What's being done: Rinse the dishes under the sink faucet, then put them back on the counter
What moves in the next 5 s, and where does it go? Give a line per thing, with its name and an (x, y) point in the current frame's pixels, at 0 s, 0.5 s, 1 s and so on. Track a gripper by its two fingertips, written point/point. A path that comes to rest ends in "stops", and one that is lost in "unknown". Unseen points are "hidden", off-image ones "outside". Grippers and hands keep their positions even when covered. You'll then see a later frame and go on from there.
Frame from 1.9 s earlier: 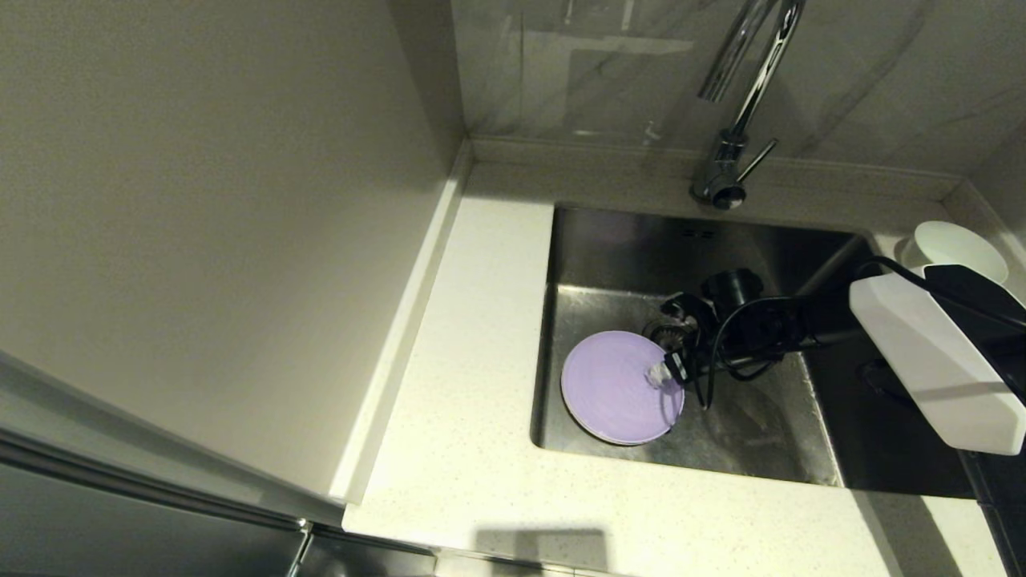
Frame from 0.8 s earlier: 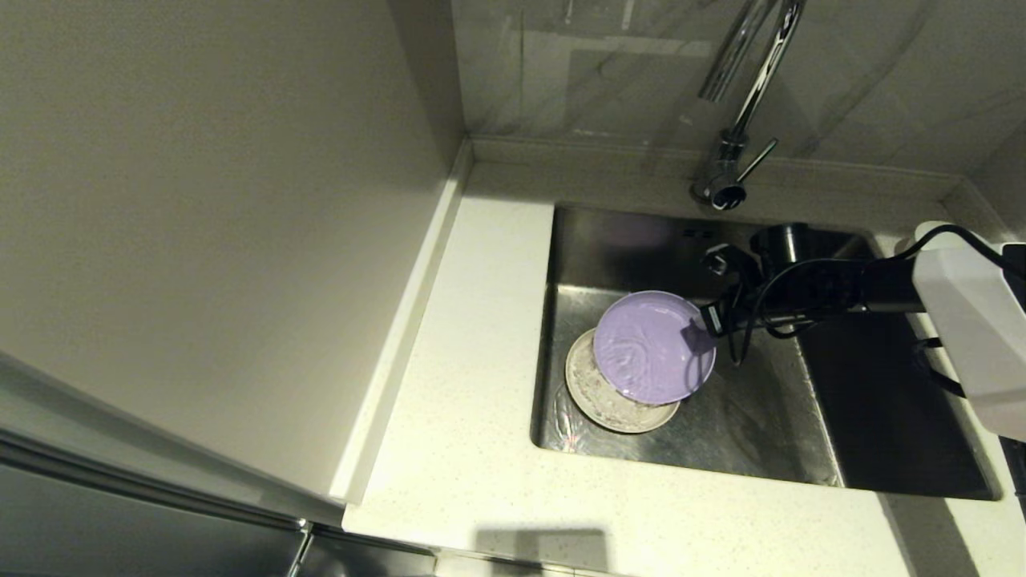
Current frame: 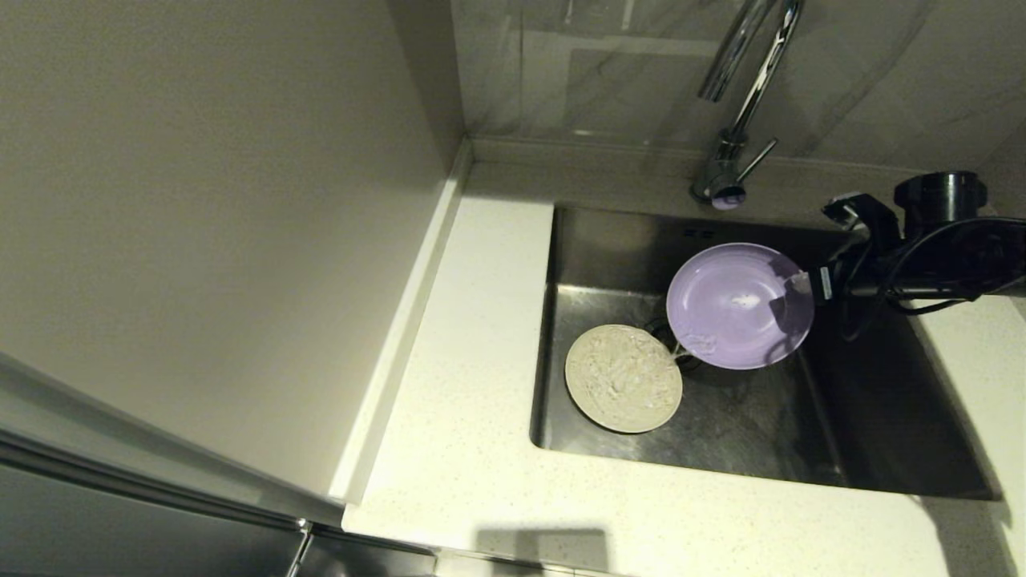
purple plate: (739, 306) (808, 254) (903, 165) (940, 169) (965, 329) (987, 369) (1003, 370) (1007, 375) stops
robot's right gripper: (798, 283)/(799, 283) (882, 236)/(884, 235) (1015, 141)/(1017, 141) outside outside outside outside outside outside (963, 300)/outside (782, 283)/(844, 260)

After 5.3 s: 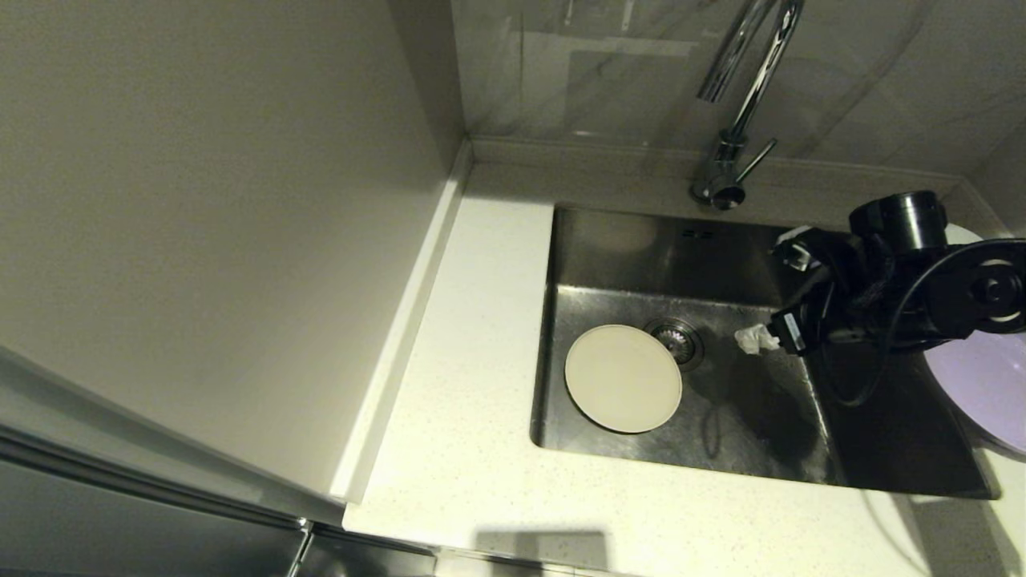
beige plate: (624, 378) (624, 378) (624, 378) (624, 378) (624, 378) (624, 378) (623, 379) (622, 381) (669, 369) (717, 358) (735, 358)
robot's right gripper: (743, 339)/(796, 315) (695, 367)/(738, 346) (666, 375)/(704, 353) (644, 383)/(680, 361) (637, 372)/(673, 350) (639, 370)/(673, 350) (654, 354)/(661, 350) (660, 349)/(661, 349) (687, 328)/(688, 328) (751, 319)/(752, 319) (825, 307)/(826, 306)

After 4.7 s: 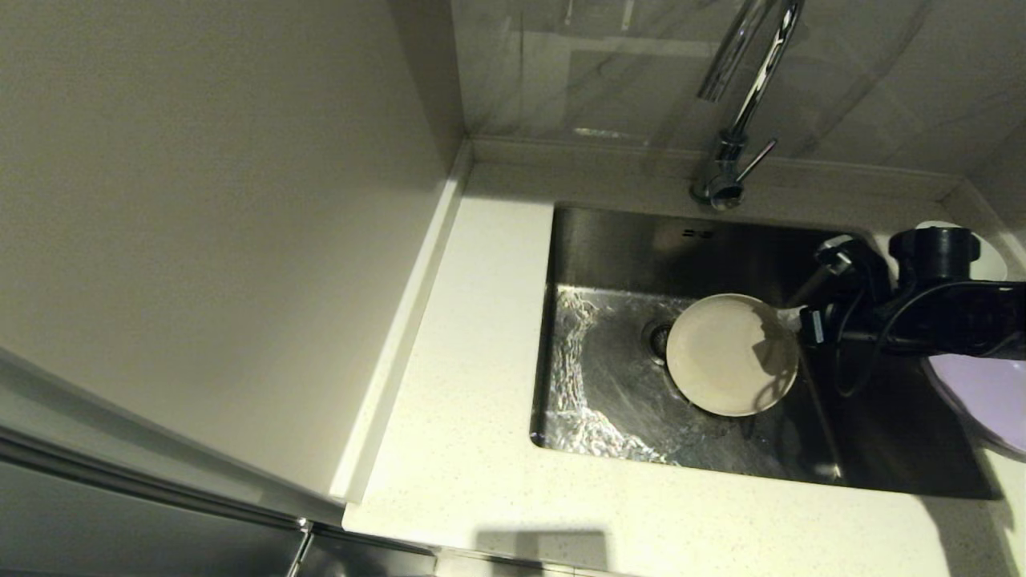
robot's right gripper: (782, 319)/(783, 319) (834, 307)/(836, 306) (793, 326)/(795, 325) (705, 339)/(736, 320) (693, 360)/(739, 342) (666, 348)/(716, 335) (667, 348)/(716, 335) (674, 354)/(723, 340) (678, 359)/(727, 343) (688, 346)/(739, 331) (714, 348)/(774, 333)

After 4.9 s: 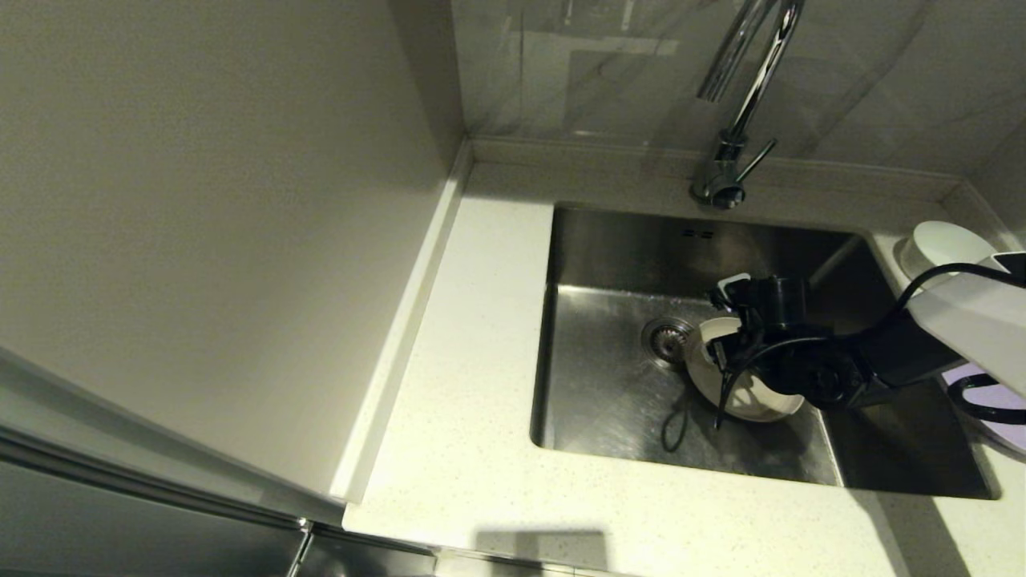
robot's right gripper: (713, 348)/(772, 333) (694, 364)/(751, 344) (711, 373)/(769, 353) (696, 367)/(761, 355) (654, 359)/(712, 354) (663, 352)/(717, 346) (674, 353)/(727, 346) (679, 354)/(732, 345) (679, 355)/(732, 347) (684, 359)/(727, 351) (705, 355)/(706, 355)

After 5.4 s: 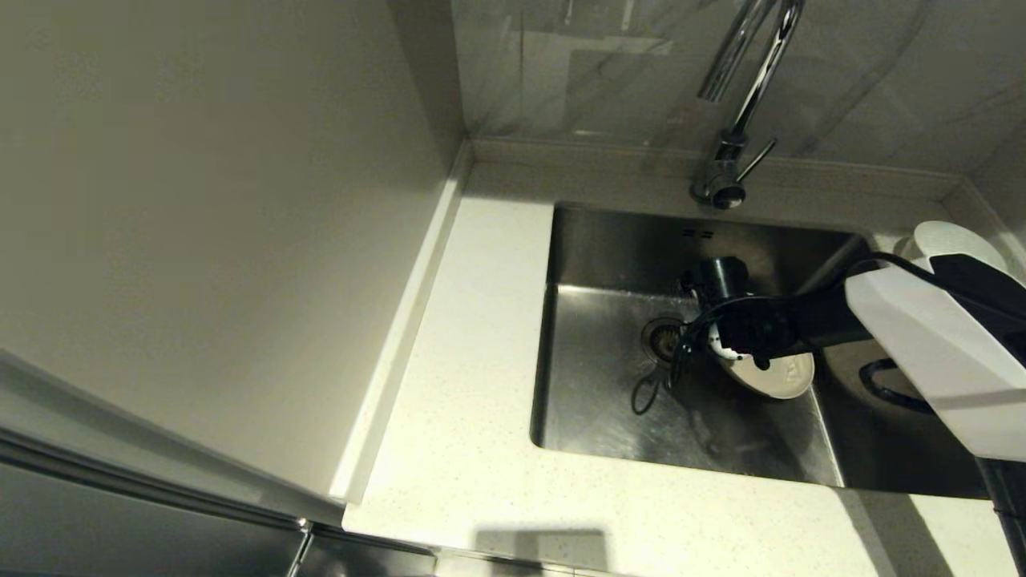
beige plate: (758, 346) (756, 349) (694, 316) (687, 315) (679, 314) (706, 264) (823, 247) (940, 230) (1024, 218) hidden (1024, 532)
robot's right gripper: (710, 337)/(712, 337) (711, 338)/(713, 337) (671, 301)/(672, 301) (662, 228)/(663, 229) (676, 237)/(676, 239) (703, 180)/(704, 182) (739, 301)/(740, 301) (827, 240)/(829, 239) (1022, 348)/(1024, 346) outside outside

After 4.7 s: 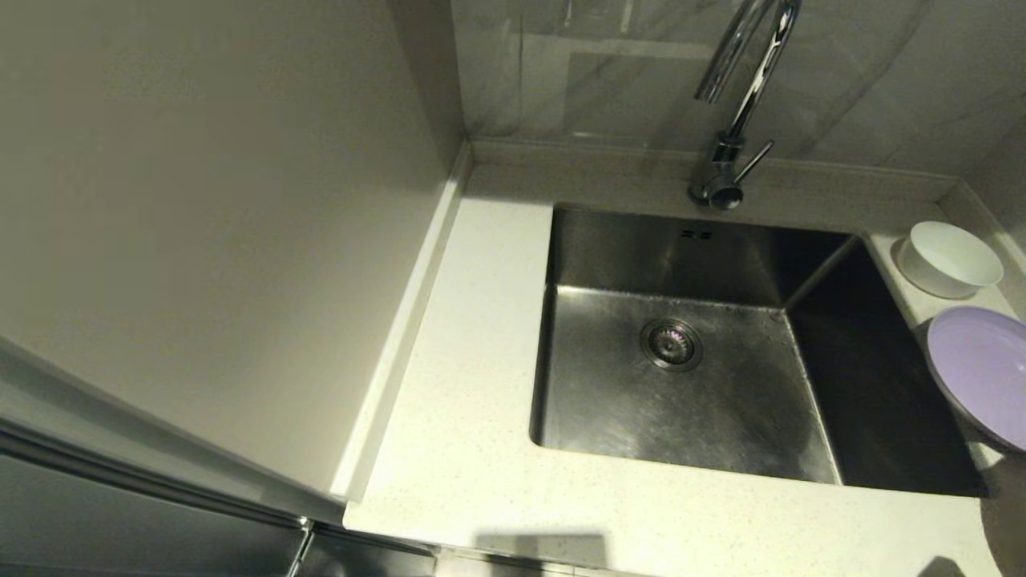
robot's right gripper: outside outside outside outside outside outside (989, 234)/outside (1018, 191)/(1019, 191) outside outside outside

